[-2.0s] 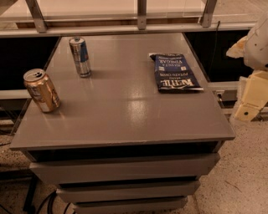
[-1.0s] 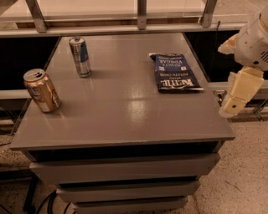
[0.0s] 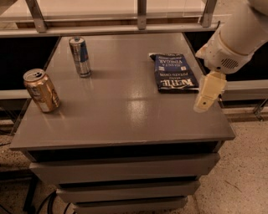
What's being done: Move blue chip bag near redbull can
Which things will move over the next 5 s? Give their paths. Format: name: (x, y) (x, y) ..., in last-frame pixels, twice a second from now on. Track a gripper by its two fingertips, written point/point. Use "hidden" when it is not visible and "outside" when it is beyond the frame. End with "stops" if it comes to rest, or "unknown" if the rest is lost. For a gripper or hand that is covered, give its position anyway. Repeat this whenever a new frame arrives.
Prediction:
blue chip bag: (174, 72) (174, 72) (174, 72) (174, 72) (174, 72) (174, 72) (174, 72) (174, 72) (174, 70) (174, 69) (174, 66)
robot gripper: (198, 110)/(196, 55) (191, 108)/(190, 56) (186, 106)/(186, 58) (182, 106)/(184, 62) (180, 106)/(182, 65) (179, 106)/(181, 66) (179, 106)/(180, 67) (180, 104)/(178, 76) (179, 97)/(178, 79) (179, 90)/(178, 82) (180, 84)/(178, 80)

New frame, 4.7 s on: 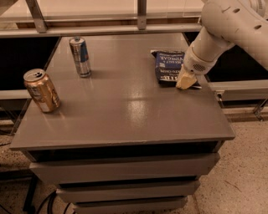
blue chip bag: (174, 69) (174, 65) (175, 62) (175, 59) (174, 53) (172, 49) (165, 46) (156, 43) (145, 43) (132, 46) (122, 47)
robot gripper: (179, 88)/(178, 83) (180, 83)/(178, 78) (180, 77)/(179, 72) (180, 70)/(179, 65) (179, 59)/(178, 55) (175, 48)/(174, 45) (168, 40)/(167, 36) (159, 34)/(157, 31) (147, 33)/(145, 29) (134, 35)/(132, 31) (123, 37)/(121, 33)

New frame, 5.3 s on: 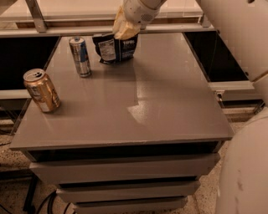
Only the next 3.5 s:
blue chip bag: (116, 48) (110, 53) (105, 57) (104, 60) (103, 62) stops
redbull can: (80, 57) (78, 57) (76, 57) (75, 57) stops
robot gripper: (117, 39)/(115, 35) (112, 47)/(110, 43) (107, 55)/(105, 51) (107, 61)/(105, 56) (107, 67)/(105, 62) (108, 69)/(106, 64) stops

